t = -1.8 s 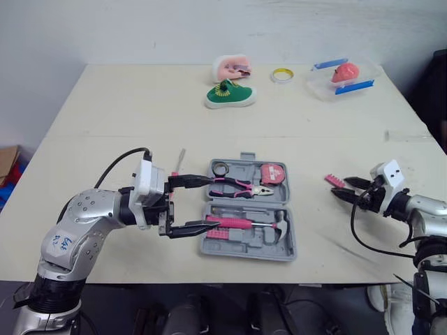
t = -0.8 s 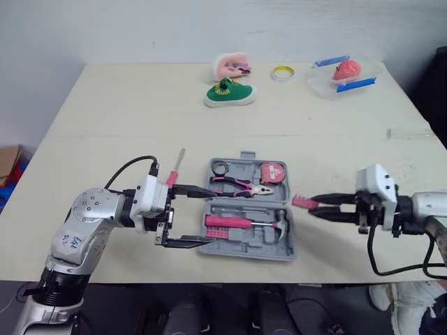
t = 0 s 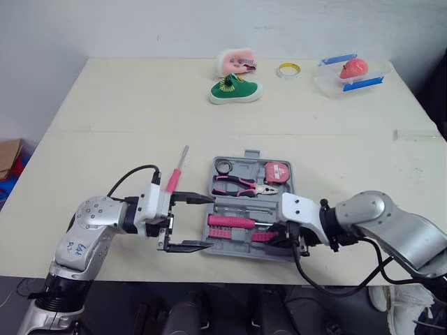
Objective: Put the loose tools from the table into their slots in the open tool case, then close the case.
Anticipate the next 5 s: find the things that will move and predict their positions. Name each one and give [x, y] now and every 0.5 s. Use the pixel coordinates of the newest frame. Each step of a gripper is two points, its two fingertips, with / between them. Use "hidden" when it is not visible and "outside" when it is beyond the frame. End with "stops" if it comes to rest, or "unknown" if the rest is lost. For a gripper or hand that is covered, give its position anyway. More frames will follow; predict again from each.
pink bit holder: [264, 237] [255, 234] [252, 235] [252, 236] [252, 236] [252, 236] [252, 236] [251, 236] [251, 236] [254, 236] [256, 236]
left gripper: [215, 200]/[214, 244] [215, 202]/[215, 246] [215, 201]/[215, 245] [213, 203]/[214, 245] [213, 202]/[214, 245] [213, 200]/[214, 243] [157, 187]/[170, 220] [84, 185]/[111, 204] [83, 177]/[113, 190] [144, 167]/[170, 175] [164, 180]/[183, 182]
right gripper: [267, 230]/[265, 242] [259, 226]/[258, 240] [255, 226]/[253, 249] [261, 216]/[261, 242] [258, 228]/[258, 235] [256, 233]/[256, 236] [320, 196]/[312, 213] [403, 181]/[383, 207] [414, 179]/[388, 206] [358, 157]/[332, 189] [331, 155]/[310, 191]

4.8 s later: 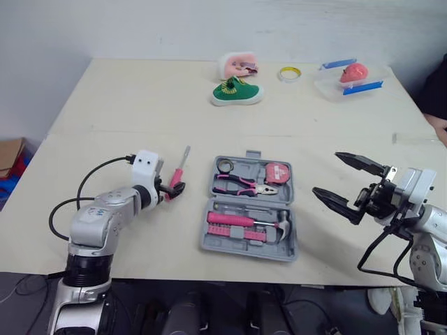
pink-handled screwdriver: [177, 174] [180, 172] [226, 197] [245, 229] [247, 243] [250, 242] stops
left gripper: [160, 181]/[184, 183] [170, 178]/[182, 180] [208, 193]/[212, 206] [227, 220]/[226, 236] [233, 231]/[232, 244] [240, 226]/[239, 235] [247, 222]/[246, 227] [251, 225]/[250, 229] [253, 234]/[252, 236] [251, 238]/[249, 241] [239, 216]/[238, 219]
right gripper: [335, 154]/[312, 189] [326, 158]/[306, 195] [323, 183]/[308, 223] [316, 207]/[307, 248] [313, 216]/[305, 256] [312, 214]/[304, 255] [312, 213]/[303, 253] [313, 215]/[303, 254] [315, 220]/[305, 258] [320, 219]/[307, 254] [329, 209]/[314, 231]

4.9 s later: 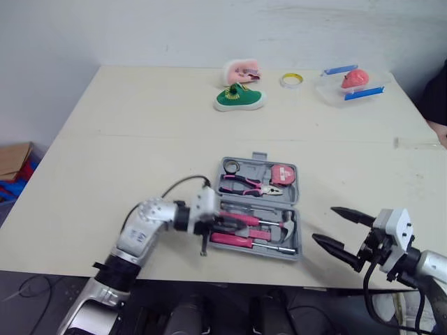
pink bit holder: [260, 234] [263, 236] [260, 233] [256, 234] [254, 236] [258, 236] [257, 236] [256, 235] [255, 234] [253, 232] [251, 213]
pink-handled screwdriver: [251, 244] [255, 245] [252, 243] [249, 244] [246, 246] [251, 246] [250, 246] [249, 246] [248, 246] [246, 242] [243, 222]
grey tool case: [256, 208] [261, 209] [257, 206] [249, 207] [246, 209] [251, 209] [250, 208] [249, 208] [249, 208] [247, 204] [249, 182]
left gripper: [247, 223]/[246, 227] [207, 187]/[207, 190] [216, 192]/[216, 194] [214, 197]/[213, 200] [202, 197]/[205, 204] [176, 182]/[193, 202] [188, 182]/[203, 196] [200, 182]/[213, 189] [210, 183]/[221, 184] [210, 179]/[215, 177] [205, 155]/[211, 158]
right gripper: [330, 208]/[312, 235] [323, 212]/[323, 216] [300, 205]/[301, 208] [285, 201]/[285, 204] [288, 197]/[285, 203] [321, 182]/[306, 203] [308, 182]/[296, 197] [295, 181]/[286, 190] [284, 181]/[277, 184] [282, 177]/[277, 180] [288, 164]/[284, 167]

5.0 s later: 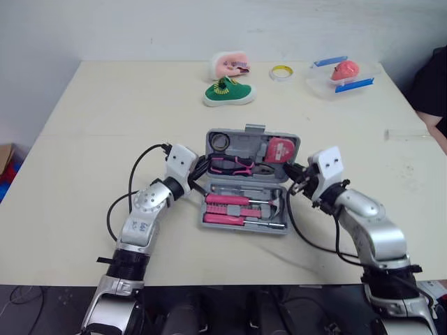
grey tool case: [249, 182] [247, 195] [251, 209] [251, 209] [253, 209] [252, 209] [252, 208] [254, 207] stops
left gripper: [205, 155]/[211, 158] [200, 166]/[207, 175] [133, 176]/[153, 194] [175, 168]/[178, 172] [213, 163]/[214, 166] [222, 179]/[223, 182] [217, 200]/[216, 204] [239, 196]/[239, 200] [262, 192]/[262, 196] [280, 190]/[280, 194] [281, 197]/[281, 200]
right gripper: [288, 164]/[284, 167] [295, 179]/[288, 184] [353, 204]/[333, 228] [313, 234]/[307, 243] [283, 252]/[282, 255] [278, 242]/[277, 245] [282, 217]/[281, 220] [288, 215]/[287, 218] [295, 213]/[293, 215] [297, 212]/[295, 214] [283, 216]/[281, 218]

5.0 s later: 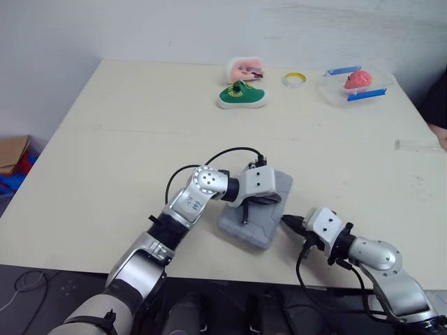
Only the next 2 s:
grey tool case: [256, 206] [249, 207] [247, 208] [249, 208] [251, 207]
left gripper: [281, 197]/[281, 200] [273, 197]/[273, 200] [268, 199]/[268, 202] [212, 184]/[217, 201] [156, 167]/[166, 198]
right gripper: [283, 216]/[281, 218] [275, 215]/[274, 218] [280, 217]/[279, 221] [322, 204]/[315, 225] [359, 189]/[346, 228]

